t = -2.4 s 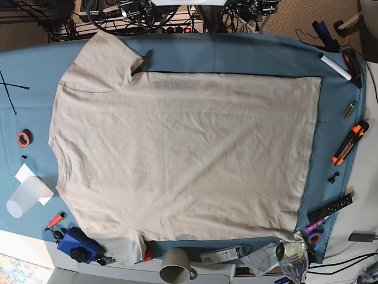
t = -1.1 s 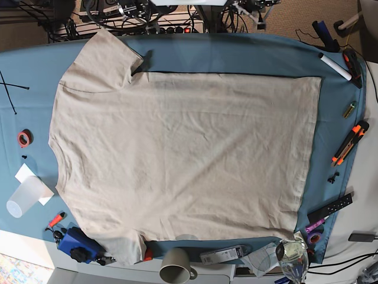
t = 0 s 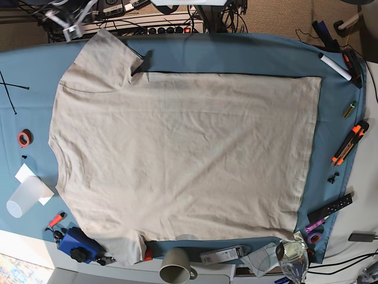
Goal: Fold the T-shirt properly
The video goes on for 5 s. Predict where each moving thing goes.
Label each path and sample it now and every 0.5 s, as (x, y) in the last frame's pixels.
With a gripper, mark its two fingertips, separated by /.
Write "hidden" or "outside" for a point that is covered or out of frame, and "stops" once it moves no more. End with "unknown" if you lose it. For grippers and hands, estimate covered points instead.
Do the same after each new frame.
robot's left gripper: outside (299, 2)/(299, 2) (299, 2)/(299, 2) (300, 3)/(299, 3) (300, 3)/(299, 3) (300, 3)/(299, 3) (300, 3)/(299, 3) (300, 6)/(299, 6) (300, 6)/(299, 6) (300, 6)/(299, 6) (300, 11)/(299, 11)
robot's right gripper: (93, 11)/(93, 11) (56, 40)/(56, 40) (64, 39)/(50, 42) (93, 28)/(81, 30) (104, 32)/(94, 33) (112, 30)/(104, 31) (116, 34)/(107, 36) (110, 31)/(100, 33) (87, 38)/(77, 39) (85, 44)/(75, 44) (92, 46)/(84, 45)

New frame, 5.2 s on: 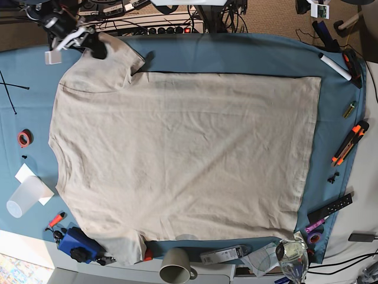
beige T-shirt: (175, 151) (175, 151) (175, 151) (175, 151) (174, 151) (174, 149) (176, 136) (178, 122) (177, 123) (178, 129) (176, 139)
robot's left gripper: (300, 14)/(299, 14) (305, 47)/(296, 45) (324, 81)/(309, 83) (320, 88)/(307, 92) (310, 90)/(303, 93) (293, 88)/(292, 88) (301, 75)/(300, 75) (313, 51)/(312, 51) (315, 62)/(314, 62) (320, 70)/(319, 70) (321, 84)/(320, 84)
robot's right gripper: (108, 47)/(100, 47) (116, 47)/(109, 47) (115, 46)/(108, 46) (116, 45)/(108, 45) (116, 45)/(109, 45) (113, 42)/(112, 42) (85, 36)/(85, 36) (73, 19)/(72, 19) (70, 36)/(70, 36) (79, 45)/(78, 45) (76, 65)/(75, 65)

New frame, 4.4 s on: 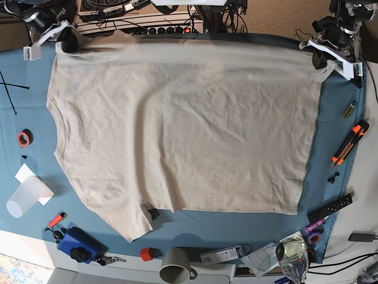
beige T-shirt: (178, 127) (177, 138) (176, 143) (177, 145) (177, 149) (176, 152) (175, 154) stops
robot's left gripper: (320, 69)/(319, 69) (320, 83)/(319, 83) (312, 96)/(311, 96) (309, 113)/(308, 113) (308, 126)/(307, 126) (304, 138)/(303, 138) (302, 147)/(301, 147) (304, 150)/(295, 152) (314, 157)/(302, 158) (328, 142)/(314, 143) (328, 125)/(314, 127)
robot's right gripper: (77, 42)/(77, 42) (77, 62)/(76, 62) (71, 74)/(71, 74) (79, 94)/(78, 94) (78, 107)/(77, 107) (79, 125)/(79, 125) (72, 135)/(72, 135) (78, 146)/(70, 145) (67, 156)/(59, 155) (44, 150)/(37, 148) (42, 139)/(36, 136)

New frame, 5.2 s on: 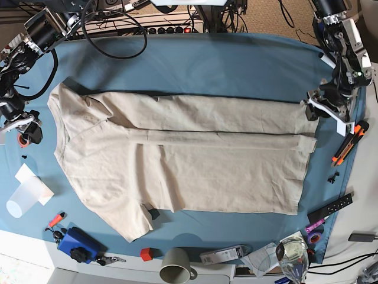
beige T-shirt: (175, 155) (175, 155) (175, 155) (175, 155) (175, 155) (175, 155) (175, 155) (175, 156) (174, 153) (173, 144) (171, 127)
robot's left gripper: (322, 118)/(309, 120) (311, 118)/(299, 120) (311, 117)/(298, 119) (310, 118)/(297, 119) (310, 118)/(297, 119) (309, 118)/(297, 119) (309, 118)/(297, 120) (305, 121)/(304, 121) (303, 116)/(302, 116) (308, 101)/(307, 101) (310, 81)/(309, 81)
robot's right gripper: (43, 136)/(37, 134) (35, 124)/(29, 121) (44, 101)/(38, 97) (59, 91)/(53, 88) (47, 98)/(37, 95) (62, 101)/(54, 97) (72, 100)/(65, 97) (82, 107)/(77, 105) (75, 102)/(74, 102) (70, 94)/(68, 94) (60, 77)/(59, 77)

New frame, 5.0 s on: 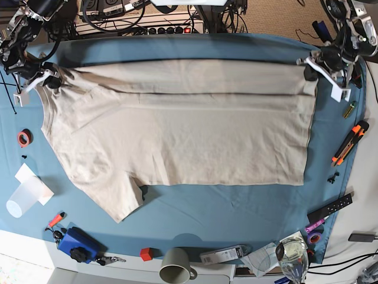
beige T-shirt: (171, 127) (170, 118) (170, 118) (170, 118) (170, 118) (170, 118) (170, 118) (171, 117) (173, 115) stops
robot's left gripper: (310, 81)/(309, 81) (310, 73)/(309, 73) (316, 76)/(307, 76) (322, 88)/(311, 87) (324, 97)/(313, 95) (324, 97)/(313, 95) (323, 100)/(313, 99) stops
robot's right gripper: (60, 77)/(59, 77) (59, 69)/(58, 68) (57, 75)/(51, 74) (39, 86)/(32, 85) (34, 146)/(24, 145) (60, 175)/(47, 175) (81, 159)/(68, 159) (73, 150)/(72, 150) (68, 127)/(67, 127) (65, 131)/(55, 133) (54, 169)/(44, 169)

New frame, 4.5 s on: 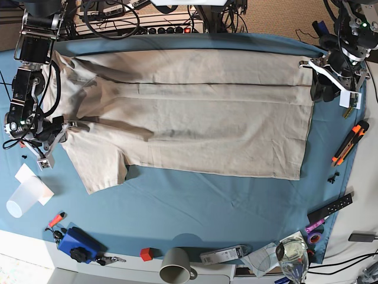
robot's left gripper: (324, 102)/(313, 100) (324, 102)/(313, 101) (324, 102)/(313, 101) (324, 102)/(313, 101) (324, 102)/(313, 101) (333, 131)/(322, 131) (311, 166)/(296, 164) (302, 179)/(289, 178) (296, 173)/(283, 172) (288, 169)/(287, 169) (290, 174)/(289, 174)
robot's right gripper: (65, 131)/(55, 133) (54, 169)/(44, 169) (77, 170)/(69, 169) (89, 167)/(80, 165) (91, 155)/(91, 155) (81, 142)/(81, 142) (80, 141)/(80, 141) (80, 141)/(80, 141) (80, 141)/(80, 141) (80, 143)/(79, 143) (60, 165)/(59, 165)

